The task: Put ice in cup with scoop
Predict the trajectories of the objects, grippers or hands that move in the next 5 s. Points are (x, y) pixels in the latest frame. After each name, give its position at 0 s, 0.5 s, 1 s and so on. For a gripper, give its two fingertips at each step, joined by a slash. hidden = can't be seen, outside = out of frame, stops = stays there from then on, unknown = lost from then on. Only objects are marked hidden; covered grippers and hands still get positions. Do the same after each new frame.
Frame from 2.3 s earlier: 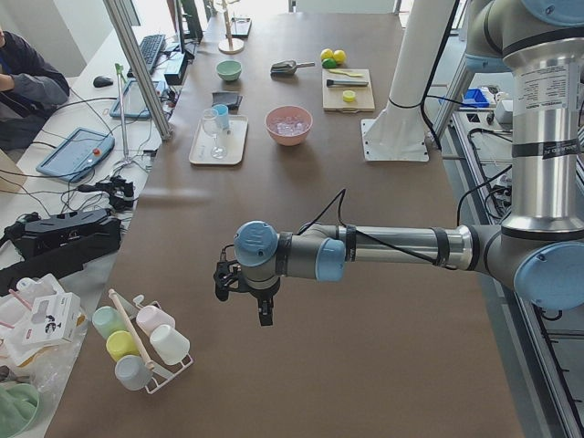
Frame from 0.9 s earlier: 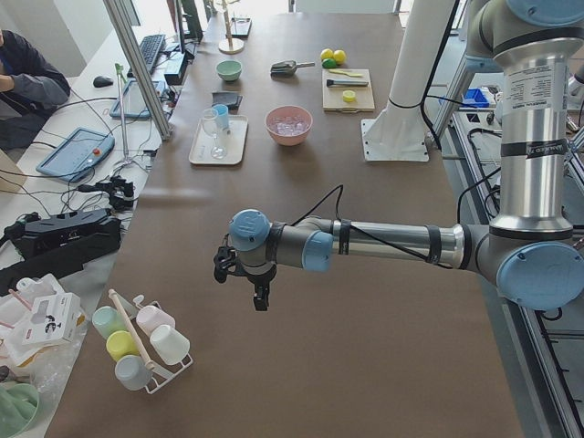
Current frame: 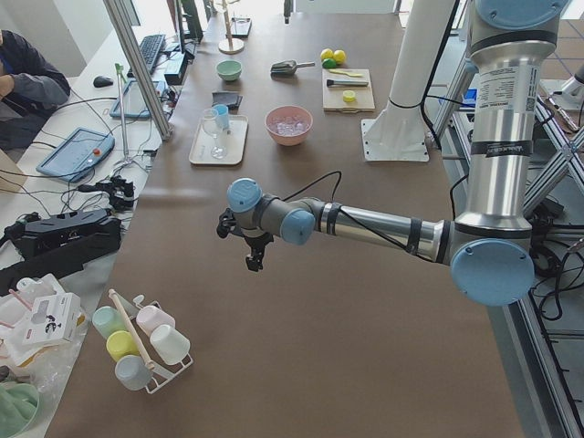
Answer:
metal ice scoop: (287, 68) (287, 68) (287, 68) (287, 68) (287, 68) (287, 68) (283, 61) (280, 54) (278, 49) (282, 51) (285, 54)
robot's left gripper: (260, 267)/(270, 242) (257, 225)/(272, 205) (262, 201)/(279, 183) (260, 185)/(279, 169) (268, 170)/(288, 158) (278, 162)/(300, 156) (283, 158)/(305, 156) (279, 151)/(301, 149) (273, 153)/(294, 152) stops
robot's right gripper: (289, 27)/(291, 21) (292, 43)/(295, 38) (301, 55)/(302, 49) (308, 66)/(309, 59) (311, 72)/(311, 63) (311, 73)/(311, 65) (311, 72)/(311, 70) (309, 63)/(309, 61) (301, 52)/(299, 50) (291, 45)/(288, 43) (296, 42)/(292, 40)

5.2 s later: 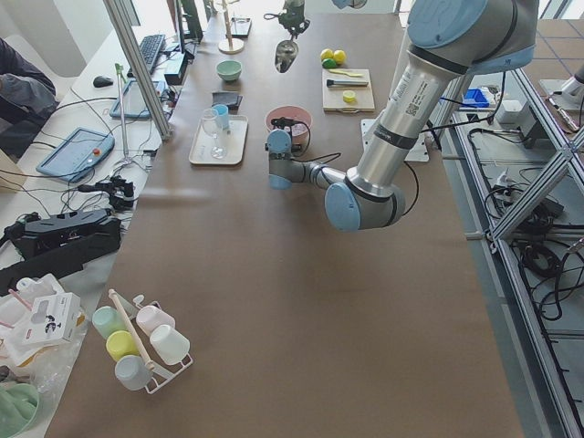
metal ice scoop: (287, 55) (288, 63) (289, 71) (290, 80) (291, 89) (290, 96) (289, 101) (288, 103) (289, 101) (289, 99) (289, 96)
robot's right gripper: (298, 41)/(294, 40) (303, 40)/(298, 40) (296, 48)/(292, 48) (297, 55)/(292, 55) (298, 62)/(293, 62) (296, 69)/(291, 69) (296, 74)/(291, 74) (296, 77)/(291, 77) (298, 74)/(293, 74) (299, 66)/(294, 66) (297, 64)/(292, 64)

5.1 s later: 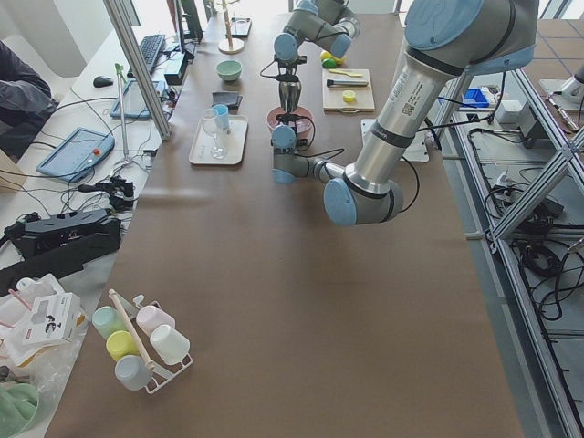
metal ice scoop: (289, 96) (288, 98) (286, 100) (285, 102) (284, 105) stops
robot's left gripper: (281, 144)/(301, 145) (281, 144)/(301, 145) (281, 143)/(301, 144) (281, 143)/(300, 143) (281, 142)/(301, 143) (281, 142)/(301, 143) (281, 143)/(301, 143) (278, 144)/(298, 145) (265, 147)/(285, 147) (262, 143)/(282, 143) (263, 142)/(282, 143)
robot's right gripper: (297, 65)/(292, 65) (296, 67)/(291, 67) (295, 69)/(291, 69) (295, 73)/(290, 72) (295, 77)/(290, 76) (295, 84)/(291, 83) (295, 91)/(291, 89) (296, 91)/(292, 89) (300, 88)/(296, 86) (300, 91)/(296, 89) (299, 92)/(295, 91)

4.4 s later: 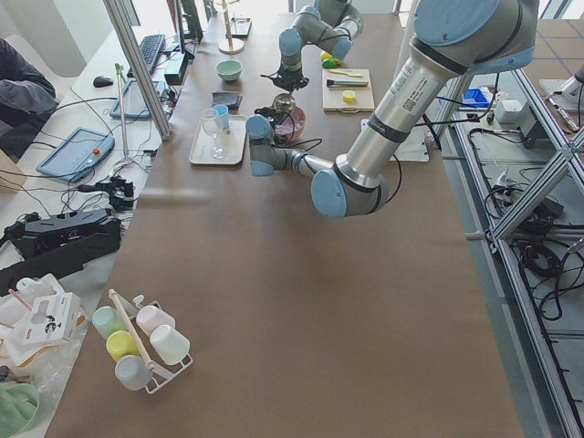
metal ice scoop: (284, 105) (283, 108) (282, 111) (282, 110) (282, 108) (282, 107) (269, 89) (260, 77) (252, 66) (258, 68) (271, 71)
robot's right gripper: (300, 90)/(296, 89) (299, 92)/(295, 90) (299, 97)/(295, 95) (300, 100)/(296, 99) (301, 100)/(297, 98) (302, 99)/(298, 97) (293, 89)/(290, 86) (277, 78)/(274, 76) (273, 76)/(270, 74) (284, 77)/(282, 75) (300, 67)/(297, 65)

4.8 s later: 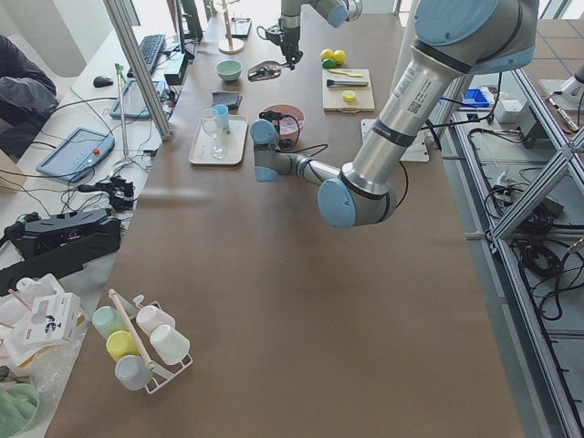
metal ice scoop: (266, 70) (278, 73) (285, 78) (290, 84) (296, 90) (293, 94) (291, 97) (288, 100) (285, 104) (282, 107) (280, 108)
robot's right gripper: (294, 72)/(291, 70) (306, 61)/(302, 59) (309, 58)/(306, 56) (315, 61)/(311, 59) (313, 64)/(309, 63) (311, 65)/(307, 64) (308, 71)/(304, 70) (304, 76)/(300, 75) (301, 81)/(297, 80) (299, 87)/(295, 85) (298, 92)/(294, 91)

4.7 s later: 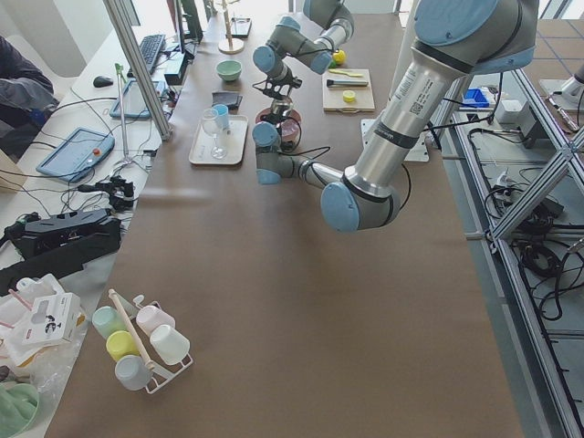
metal ice scoop: (281, 108) (280, 108) (279, 109) (277, 110) (275, 111) (273, 112) (272, 108) (270, 103) (261, 84) (251, 85) (240, 87)
robot's right gripper: (299, 88)/(295, 87) (298, 94)/(294, 92) (299, 94)/(295, 92) (297, 98)/(293, 96) (295, 101)/(291, 99) (295, 102)/(291, 100) (295, 101)/(291, 99) (295, 98)/(292, 96) (286, 89)/(283, 87) (275, 85)/(272, 82) (270, 88)/(268, 86)

